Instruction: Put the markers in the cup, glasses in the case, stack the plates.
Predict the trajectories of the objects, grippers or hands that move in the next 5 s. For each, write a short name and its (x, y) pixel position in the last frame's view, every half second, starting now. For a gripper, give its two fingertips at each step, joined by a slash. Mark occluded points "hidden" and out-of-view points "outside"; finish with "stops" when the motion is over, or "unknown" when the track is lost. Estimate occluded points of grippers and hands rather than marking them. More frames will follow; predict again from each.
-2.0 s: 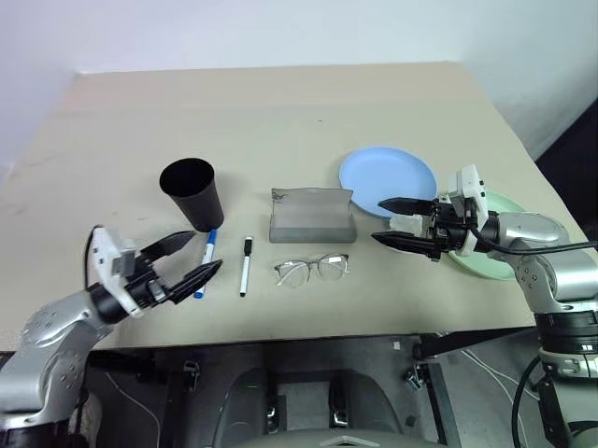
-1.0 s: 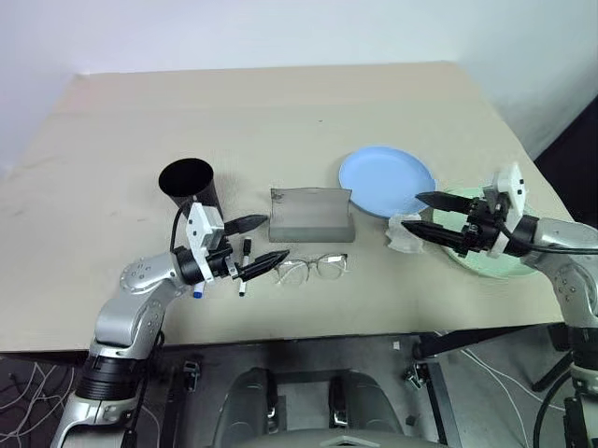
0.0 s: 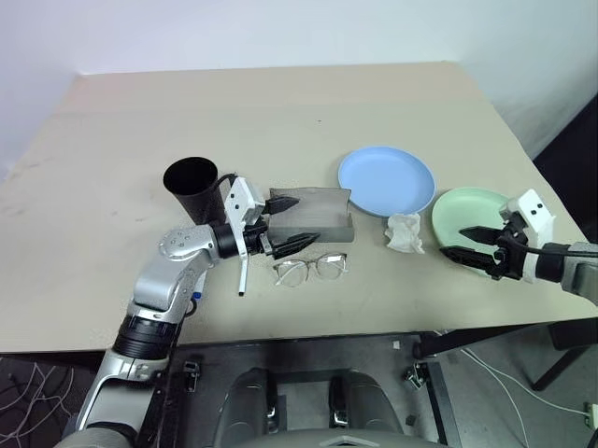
green plate: (486, 232) (486, 232) (486, 232) (479, 225) (444, 187) (418, 160) (392, 176) stops
left gripper: (300, 200)/(320, 234) (290, 215)/(311, 251) (298, 217)/(317, 255) (302, 212)/(321, 251) (298, 211)/(318, 249) (295, 208)/(318, 246) (293, 207)/(316, 245) (293, 206)/(316, 245) (295, 204)/(317, 243) (299, 199)/(321, 236) (299, 201)/(320, 238)
right gripper: (459, 231)/(439, 249) (457, 241)/(439, 259) (462, 252)/(450, 265) (456, 244)/(451, 249) (423, 206)/(419, 212) (396, 183)/(392, 189) (378, 202)/(375, 207) (376, 204)/(369, 221) (415, 180)/(399, 203) (422, 212)/(402, 236) (418, 226)/(406, 239)

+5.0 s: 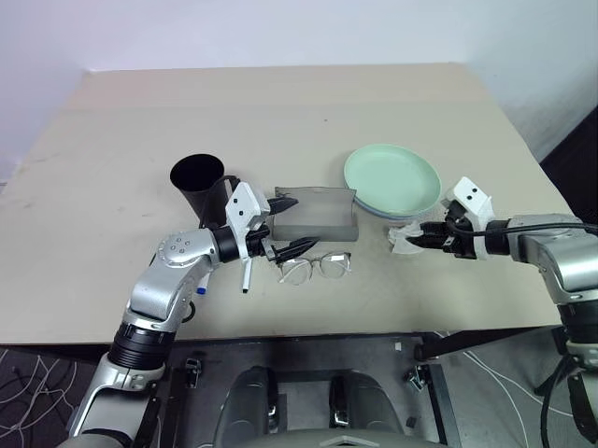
crumpled white tissue: (406, 237) (406, 208) (399, 185) (394, 173) (394, 173) (394, 173) hidden (394, 173) stops
left gripper: (299, 201)/(320, 238) (293, 206)/(315, 242) (283, 210)/(307, 244) (266, 216)/(292, 249) (243, 226)/(269, 259) (232, 231)/(260, 265) (240, 231)/(268, 263) (243, 232)/(270, 264) stops
right gripper: (418, 226)/(406, 239) (417, 198)/(409, 209) (410, 171)/(391, 189) (392, 166)/(373, 192) (338, 207)/(335, 238) (305, 237)/(313, 269) (305, 252)/(316, 281) (305, 256)/(315, 280) (307, 259)/(315, 277) (310, 261)/(317, 276) (308, 266)/(312, 275)

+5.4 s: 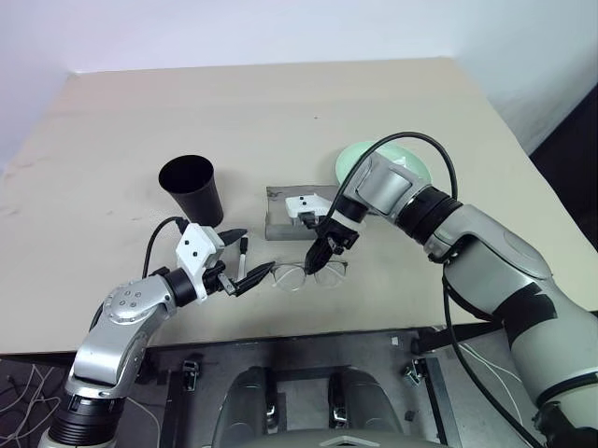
clear-framed glasses: (309, 274) (311, 252) (309, 208) (310, 211) (311, 217) (311, 224) (309, 224) (309, 223) (309, 223) (309, 223) hidden
gray glasses case: (312, 215) (312, 215) (312, 215) (312, 215) (310, 213) (309, 211) (306, 211) (304, 216) (304, 216) (304, 216) (309, 227)
left gripper: (248, 231)/(276, 262) (249, 230)/(277, 259) (243, 236)/(271, 267) (236, 239)/(266, 268) (236, 240)/(266, 270) (236, 241)/(266, 271) (237, 244)/(268, 273) (245, 240)/(273, 271) (247, 237)/(275, 269) (234, 227)/(263, 256) (232, 226)/(263, 254)
right gripper: (306, 270)/(308, 274) (307, 246)/(310, 251) (306, 204)/(308, 209) (307, 208)/(309, 213) (307, 217)/(310, 222) (307, 225)/(311, 231) (306, 222)/(309, 232) (301, 203)/(301, 217) (309, 149)/(310, 154) (310, 175)/(312, 180) (306, 209)/(307, 214)

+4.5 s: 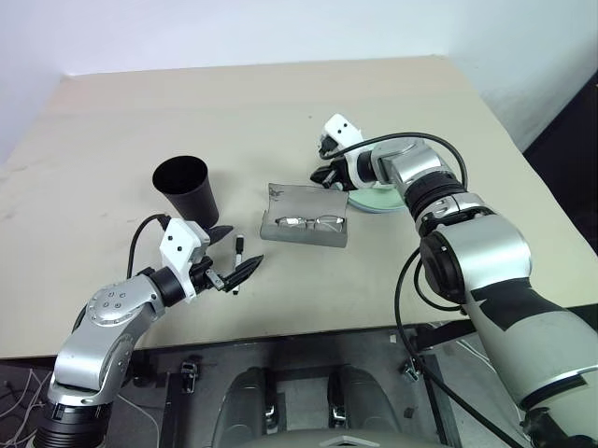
gray glasses case: (304, 216) (309, 227) stops
blue-capped marker: (204, 262) (204, 262) (204, 262) (204, 262) (204, 262) (204, 262) (204, 262) (204, 262) (189, 254) (153, 233) (116, 213)
left gripper: (234, 227)/(263, 256) (232, 226)/(263, 254) (227, 220)/(258, 248) (200, 233)/(235, 253) (173, 245)/(213, 258) (160, 248)/(203, 256) (168, 249)/(211, 255) (178, 247)/(219, 253) (171, 240)/(206, 245) (140, 224)/(164, 227) (109, 208)/(123, 209)
right gripper: (310, 175)/(312, 180) (306, 209)/(307, 214) (300, 219)/(301, 224) (304, 211)/(305, 216) (308, 203)/(309, 208) (314, 197)/(315, 201) (319, 181)/(320, 186) (325, 173)/(321, 197) (328, 169)/(319, 200) (325, 168)/(317, 199) (322, 167)/(314, 198)

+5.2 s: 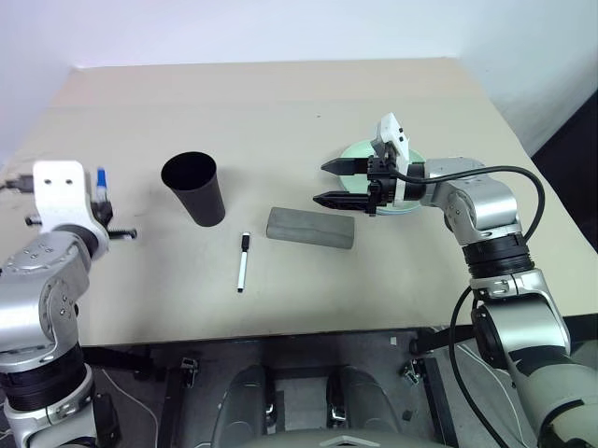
blue-capped marker: (102, 204) (125, 163) (163, 147) (189, 168) (190, 185) stops
left gripper: (97, 202)/(107, 202) (121, 159)/(131, 160) (158, 141)/(170, 142) (167, 133)/(195, 142) (158, 143)/(206, 157) (174, 187)/(223, 197) (213, 252)/(253, 257) (232, 251)/(263, 260) (233, 252)/(251, 259) (229, 250)/(235, 254) (218, 228)/(225, 232)
right gripper: (320, 167)/(313, 198) (325, 164)/(316, 195) (331, 161)/(321, 192) (335, 159)/(324, 190) (336, 153)/(325, 184) (338, 147)/(327, 178) (340, 145)/(331, 177) (343, 144)/(332, 176) stops

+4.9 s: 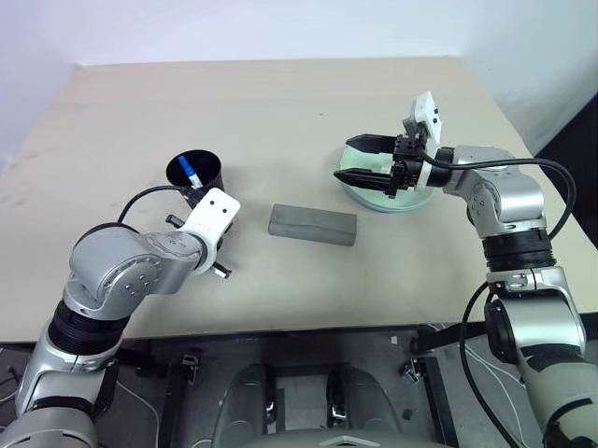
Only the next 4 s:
black-capped marker: hidden (236, 203) (239, 147) (207, 118) (194, 132) (190, 146) hidden (205, 189) (205, 189)
left gripper: (214, 236)/(221, 240) (234, 196)/(241, 199) (237, 139)/(246, 143) (203, 112)/(213, 115) (190, 125)/(200, 127) (179, 134)/(205, 142) (165, 146)/(212, 165) (174, 190)/(210, 215) (197, 218)/(224, 248)
right gripper: (346, 142)/(334, 174) (345, 139)/(333, 172) (342, 139)/(331, 173) (335, 145)/(326, 180) (329, 149)/(323, 185) (333, 148)/(326, 184) (337, 148)/(328, 183) (349, 162)/(340, 195) (363, 180)/(353, 211)

